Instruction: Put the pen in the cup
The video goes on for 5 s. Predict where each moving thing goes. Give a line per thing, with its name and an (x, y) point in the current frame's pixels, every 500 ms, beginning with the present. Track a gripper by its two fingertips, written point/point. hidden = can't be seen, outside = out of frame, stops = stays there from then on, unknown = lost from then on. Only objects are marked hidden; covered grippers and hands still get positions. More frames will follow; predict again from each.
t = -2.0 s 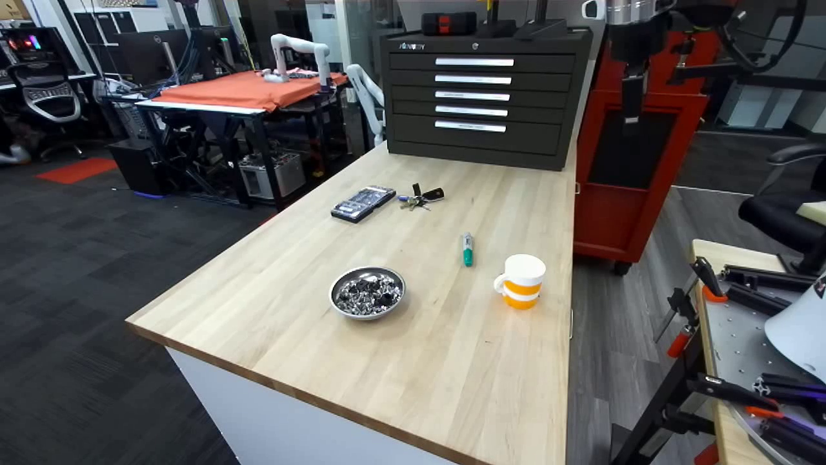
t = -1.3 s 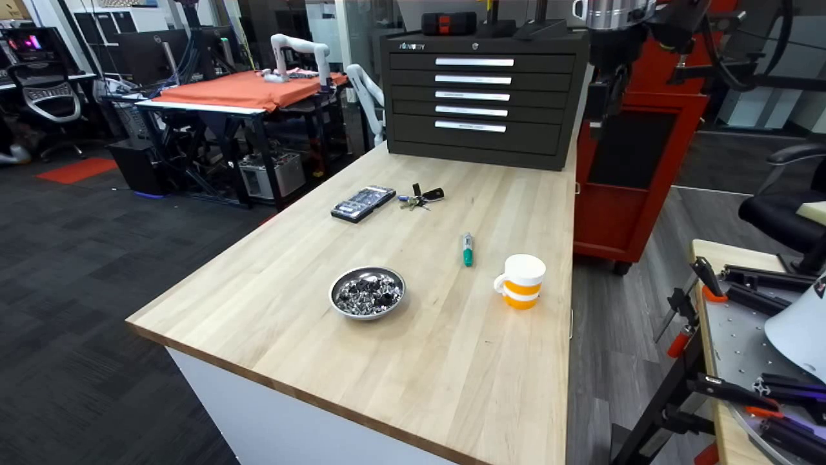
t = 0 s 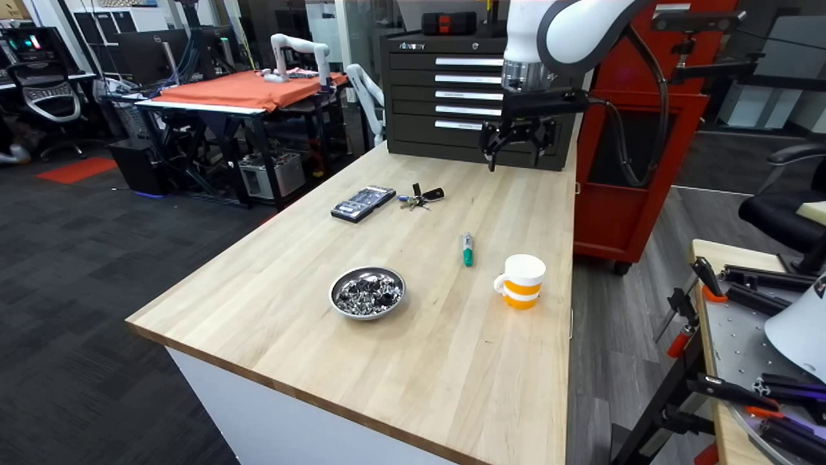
gray marker pen with green cap: (467, 249) (467, 249) (467, 249) (467, 249) (467, 249) (467, 249) (467, 249) (467, 248) (465, 230) (464, 213) (463, 197)
gripper: (531, 165)/(493, 169) (507, 186)/(470, 186) (490, 206)/(454, 206) (486, 219)/(451, 220) (487, 227)/(452, 229) (487, 235)/(452, 235) (479, 241)/(456, 241) (471, 240)/(463, 239) (467, 226)/(459, 225) (461, 193)/(453, 193) (461, 183)/(453, 184)

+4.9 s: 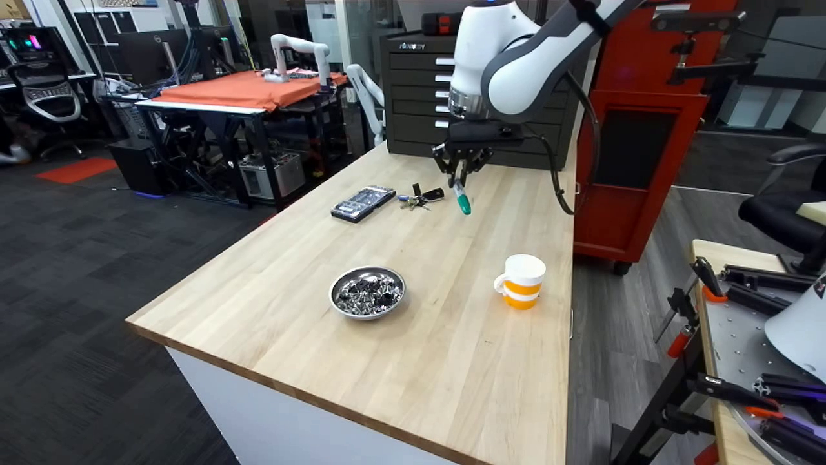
gray marker pen with green cap: (462, 198) (480, 199) (500, 202) (514, 203) (514, 201) (509, 205) (513, 215) (516, 224) (518, 230) (515, 232) (515, 237)
gripper: (461, 184)/(452, 184) (475, 179)/(466, 180) (496, 186)/(486, 187) (507, 185)/(497, 187) (504, 182)/(495, 184) (500, 182)/(490, 184) (503, 191)/(493, 193) (508, 202)/(499, 205) (509, 205)/(499, 207) stops

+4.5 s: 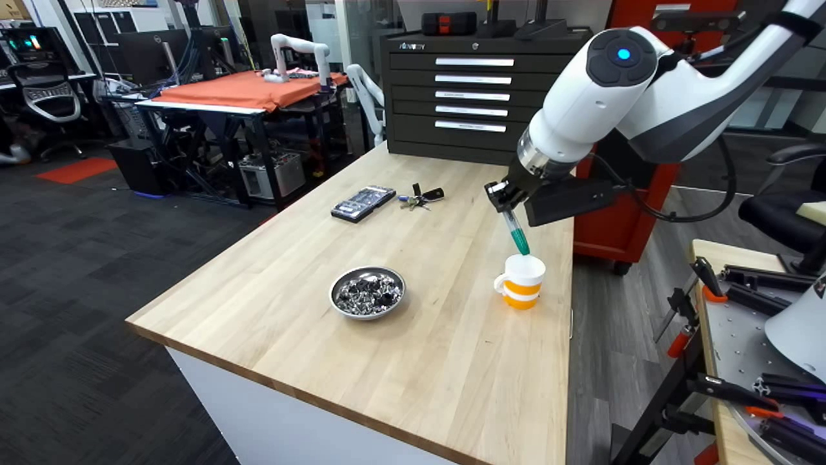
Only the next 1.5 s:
gray marker pen with green cap: (515, 231) (515, 237) (516, 247) (517, 256)
gripper: (507, 206)/(498, 208) (507, 210)/(498, 212) (507, 222)/(498, 224) (512, 223)/(488, 229)

